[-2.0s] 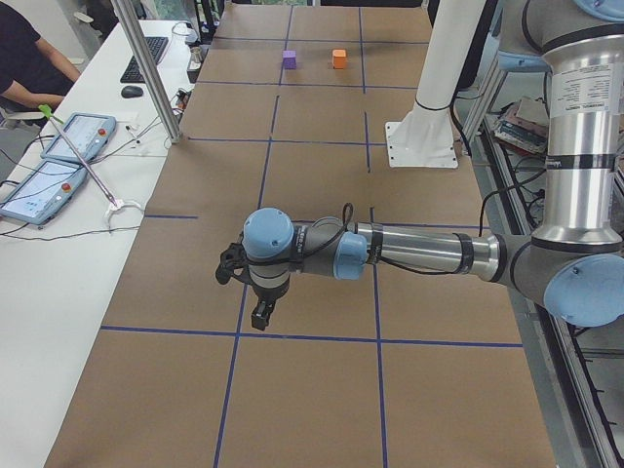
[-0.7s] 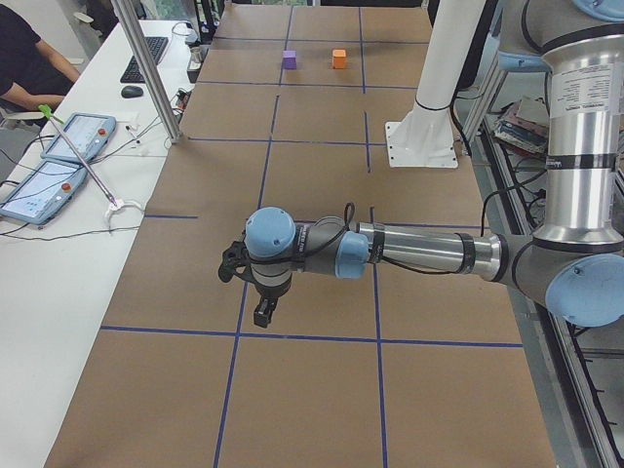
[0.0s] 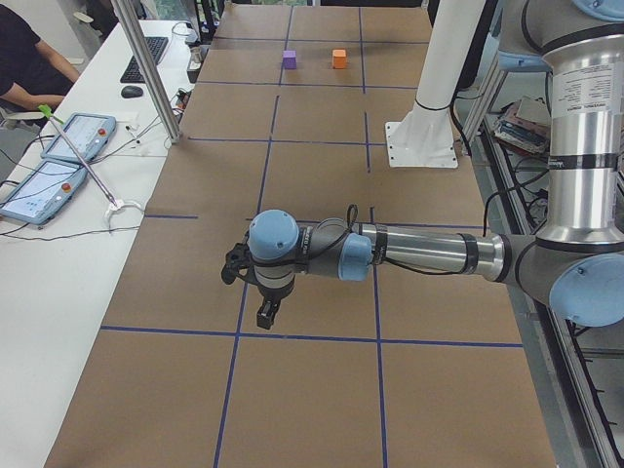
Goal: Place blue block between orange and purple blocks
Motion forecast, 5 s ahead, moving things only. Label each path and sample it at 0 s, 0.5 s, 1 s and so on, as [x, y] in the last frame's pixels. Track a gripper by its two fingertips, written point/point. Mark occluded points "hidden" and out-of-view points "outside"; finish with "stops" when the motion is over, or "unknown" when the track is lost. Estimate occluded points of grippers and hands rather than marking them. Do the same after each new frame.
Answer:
light blue block: hidden hidden hidden [316, 243] [316, 243] [313, 239] [310, 233] [307, 199] [309, 168] [311, 138] [311, 136]
left gripper: [263, 329]/[266, 323] [267, 308]/[270, 302] [271, 288]/[273, 282] [285, 270]/[287, 263] [312, 255]/[313, 246] [315, 249]/[314, 240] [316, 241]/[315, 231] [311, 206]/[311, 197] [312, 175]/[311, 166] [312, 144]/[312, 136] [307, 132]/[307, 126]
right gripper: outside outside outside outside outside outside outside outside outside [323, 9]/[323, 5] [312, 32]/[312, 28]

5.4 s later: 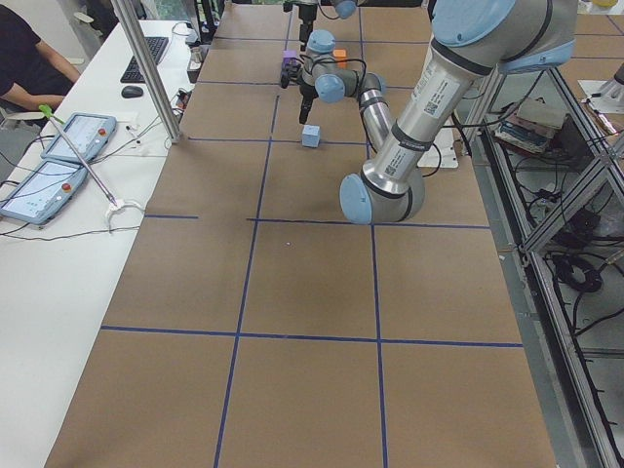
left gripper: [302, 124]/[303, 119] [303, 129]/[304, 124] [306, 137]/[307, 132] [307, 143]/[308, 137] stops
right gripper: [303, 52]/[303, 47] [308, 82]/[308, 76] [310, 117]/[310, 110] [311, 139]/[311, 132] [308, 138]/[308, 131] [307, 129]/[307, 123] [310, 90]/[310, 84] [313, 50]/[313, 45] [312, 50]/[312, 45] [312, 54]/[312, 49] [311, 58]/[311, 53]

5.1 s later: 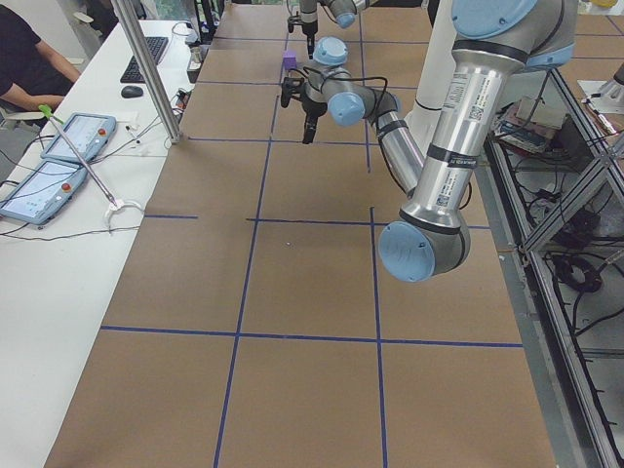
left gripper: [306, 144]/[308, 139] [306, 144]/[308, 139] [306, 144]/[308, 140] [306, 145]/[308, 140] [306, 155]/[308, 151] [304, 169]/[306, 164] [300, 192]/[302, 188] [295, 216]/[297, 211] [292, 236]/[294, 231] [289, 251]/[291, 246] [286, 266]/[289, 261]
right gripper: [311, 58]/[311, 54] [311, 60]/[311, 55] [312, 55]/[312, 50] [317, 32]/[317, 28] outside outside outside outside outside outside outside

